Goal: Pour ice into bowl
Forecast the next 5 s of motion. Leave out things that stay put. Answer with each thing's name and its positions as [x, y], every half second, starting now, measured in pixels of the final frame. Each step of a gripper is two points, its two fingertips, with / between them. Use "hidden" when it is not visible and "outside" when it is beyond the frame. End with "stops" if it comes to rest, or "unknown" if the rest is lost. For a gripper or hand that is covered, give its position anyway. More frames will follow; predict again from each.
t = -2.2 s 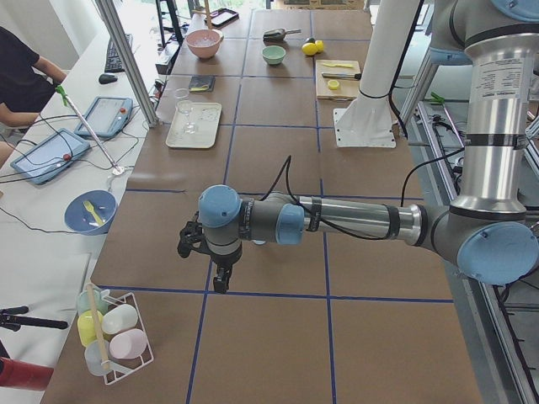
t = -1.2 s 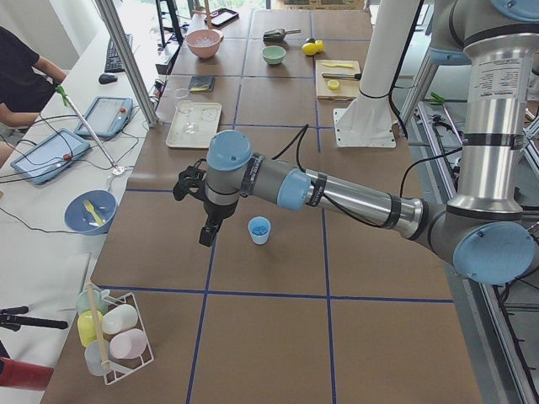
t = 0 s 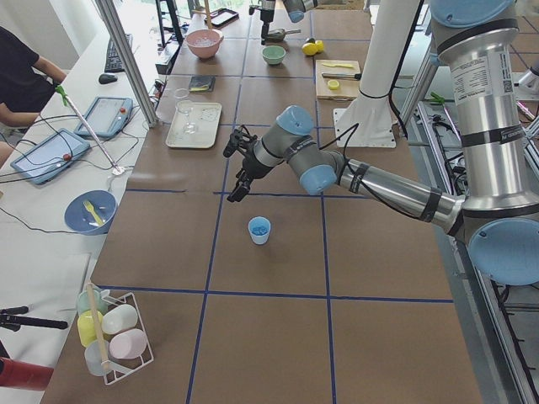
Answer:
green bowl: [274, 55] [274, 55] [274, 55] [274, 56] [268, 56] [262, 57] [260, 62] [258, 68] [259, 73] [260, 78] [264, 87]
robot's left gripper: [229, 200]/[238, 180] [230, 199]/[238, 179] [232, 200]/[240, 180] [236, 201]/[242, 181] [250, 207]/[254, 187] [258, 229]/[261, 208] [266, 237]/[268, 216] [264, 240]/[266, 220] [257, 241]/[258, 221] [255, 242]/[256, 222] [252, 242]/[254, 224]
robot's right gripper: [263, 47]/[265, 42] [272, 53]/[274, 48] [274, 56]/[275, 52] [274, 54]/[274, 54] [273, 53]/[273, 53] [265, 57]/[265, 56] [261, 60]/[262, 60] [263, 68]/[263, 67] [264, 73]/[264, 73] stops

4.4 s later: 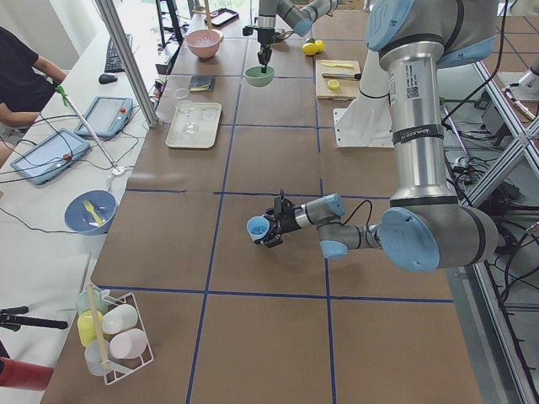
light blue cup: [259, 230] [257, 222] [255, 214] [252, 203] [246, 184] [242, 173] [239, 162] [252, 149] [258, 144] [262, 140] [265, 136]
green bowl: [259, 77] [264, 86] [268, 95] [271, 108] [268, 133] [269, 139] stops
robot's left gripper: [255, 242]/[256, 222] [253, 242]/[254, 224] [251, 236]/[252, 221] [247, 214]/[249, 199] [239, 195]/[243, 180] [236, 181]/[241, 169] [231, 170]/[236, 161] [244, 156]/[248, 149] [257, 142]/[261, 140] [258, 136]/[262, 141] [257, 130]/[261, 141]
robot's right gripper: [264, 75]/[264, 74] [265, 75]/[265, 75] [269, 82]/[269, 82] [274, 106]/[275, 106] [271, 129]/[271, 129] [272, 134]/[273, 133] [268, 124]/[272, 116] [266, 103]/[271, 96] [268, 95]/[272, 89] stops

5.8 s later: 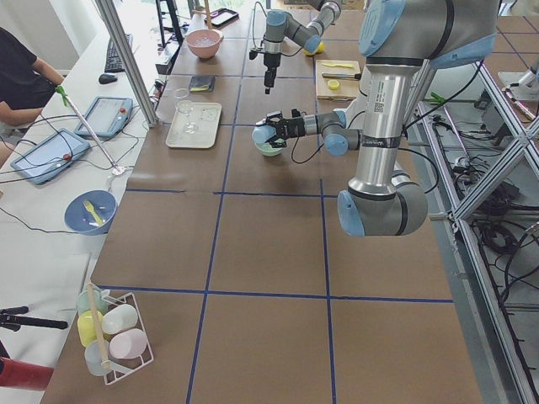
light blue cup: [264, 134] [264, 134] [264, 134] [264, 133] [263, 130] [261, 126] [248, 129] [235, 132] [229, 135] [227, 148] [230, 172]
robot's left gripper: [256, 126]/[259, 141] [256, 127]/[258, 142] [256, 127]/[258, 142] [256, 125]/[259, 141] [257, 125]/[261, 140] [252, 120]/[259, 135] [237, 121]/[247, 134] [225, 126]/[237, 136] [217, 133]/[231, 138] [214, 142]/[228, 145] [219, 174]/[233, 173]
robot's right gripper: [268, 95]/[272, 89] [268, 95]/[272, 89] [268, 95]/[272, 89] [268, 95]/[272, 89] [268, 96]/[272, 90] [270, 100]/[273, 94] [268, 118]/[272, 110] [266, 135]/[270, 125] [270, 142]/[273, 134] [271, 140]/[271, 139] [271, 136]/[271, 136]

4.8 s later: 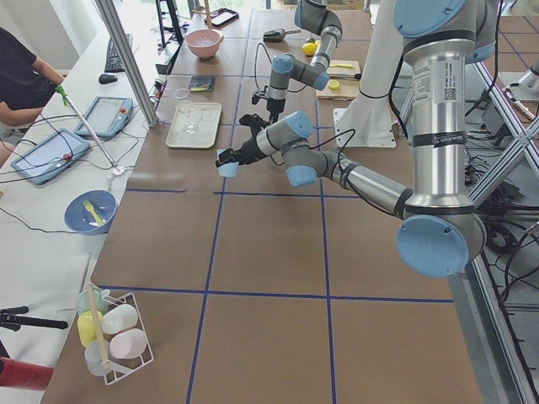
light blue cup: [227, 163] [234, 189] [240, 214] [250, 222] [255, 224] [256, 226] [259, 227] stops
green bowl: hidden hidden [264, 93] [262, 80] [262, 68] [265, 63] [267, 62] [272, 60] [276, 58] stops
robot's left gripper: [217, 164]/[231, 165] [226, 191]/[238, 183] [235, 228]/[243, 213] [247, 232]/[251, 216] [250, 235]/[253, 219] [250, 236]/[253, 220] [254, 240]/[258, 220] [260, 229]/[266, 209] [255, 219]/[265, 200] [246, 215]/[257, 197] [239, 216]/[252, 200]
robot's right gripper: [271, 138]/[271, 138] [272, 126]/[272, 126] [268, 98]/[268, 97] [262, 76]/[262, 76] [262, 67]/[262, 67] [265, 62]/[265, 62] [267, 61]/[267, 61] [269, 60]/[269, 60] [277, 57]/[277, 56] [278, 53]/[278, 53] [278, 51]/[278, 49]

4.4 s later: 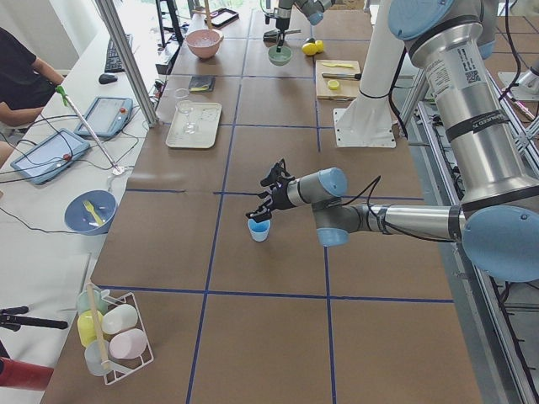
robot's left gripper: [247, 215]/[258, 197] [241, 216]/[254, 199] [222, 213]/[237, 198] [200, 221]/[218, 208] [205, 260]/[224, 240] [222, 281]/[237, 256] [231, 289]/[242, 261] [233, 286]/[241, 258] stops
robot's right gripper: [279, 54]/[279, 54] [278, 51]/[278, 51] [277, 43]/[276, 38] [276, 29]/[274, 22] [278, 15]/[275, 8] [278, 12]/[276, 6] [278, 12]/[276, 7] [277, 10]/[277, 5] stops

